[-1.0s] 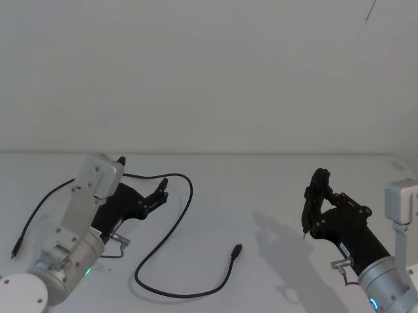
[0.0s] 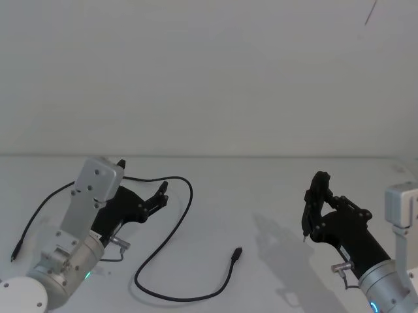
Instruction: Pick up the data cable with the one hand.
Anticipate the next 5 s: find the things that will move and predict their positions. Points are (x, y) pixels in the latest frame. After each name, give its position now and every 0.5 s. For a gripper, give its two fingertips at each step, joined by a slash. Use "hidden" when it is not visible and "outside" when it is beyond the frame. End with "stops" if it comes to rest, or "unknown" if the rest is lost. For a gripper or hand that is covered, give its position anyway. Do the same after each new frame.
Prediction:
left gripper: (123, 160)/(166, 182) (136, 174)/(175, 201) (150, 188)/(185, 220) (162, 216)/(189, 258) (171, 250)/(187, 303) (174, 267)/(185, 312) (179, 272)/(188, 312) (184, 272)/(193, 312) (190, 273)/(199, 312) (194, 280)/(202, 306) (195, 285)/(197, 295)

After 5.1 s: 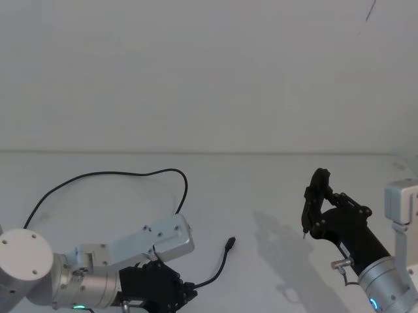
black data cable: (132, 228) (138, 230) (144, 233) (147, 232) (147, 226) (147, 222) stops
black electric screwdriver: (314, 199) (323, 196) (333, 193) (339, 187) (342, 176) (338, 170) (325, 171) (312, 171) (307, 175) (303, 178) (300, 181)
left gripper: (195, 286)/(197, 293) (201, 289)/(202, 296) (207, 292)/(208, 299) (211, 288)/(211, 296) (210, 276)/(211, 283) (210, 268)/(210, 275) stops
right gripper: (310, 192)/(322, 187) (321, 191)/(332, 185) (332, 191)/(343, 183) (340, 187)/(350, 177) (343, 177)/(353, 167) (341, 172)/(349, 161) (328, 173)/(336, 163) (315, 173)/(323, 164) (311, 177)/(319, 168) (307, 180)/(315, 171) (303, 183)/(312, 173)

